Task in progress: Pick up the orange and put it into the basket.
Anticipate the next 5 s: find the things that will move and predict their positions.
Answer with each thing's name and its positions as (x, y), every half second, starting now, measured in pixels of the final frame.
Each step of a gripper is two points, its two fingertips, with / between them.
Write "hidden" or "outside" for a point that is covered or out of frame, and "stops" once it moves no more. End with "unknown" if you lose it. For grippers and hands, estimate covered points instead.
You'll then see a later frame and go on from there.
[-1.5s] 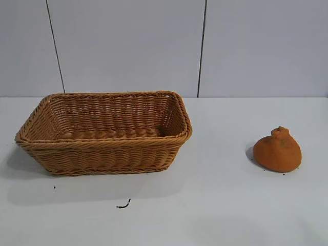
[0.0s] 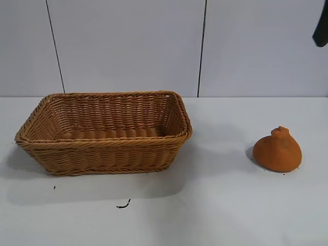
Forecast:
orange with knobbed top: (277, 151) (277, 151) (277, 151) (280, 148) (284, 123) (268, 58) (204, 75) (139, 93) (127, 115) (129, 133) (129, 133)
black robot gripper: (319, 46)/(327, 49) (292, 93)/(318, 97) (264, 141)/(308, 144) (268, 151)/(303, 150) (283, 126)/(301, 115) (267, 61)/(287, 50) (202, 79)/(221, 69) (138, 98)/(154, 88) (116, 100)/(147, 93) (114, 89)/(161, 84) (173, 56)/(218, 54)

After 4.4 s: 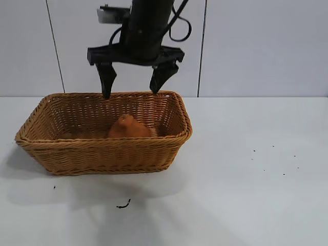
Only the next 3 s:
black robot gripper: (107, 98)/(154, 94) (155, 58)/(200, 55) (234, 50)/(278, 53) (253, 51)/(298, 57) outside outside outside

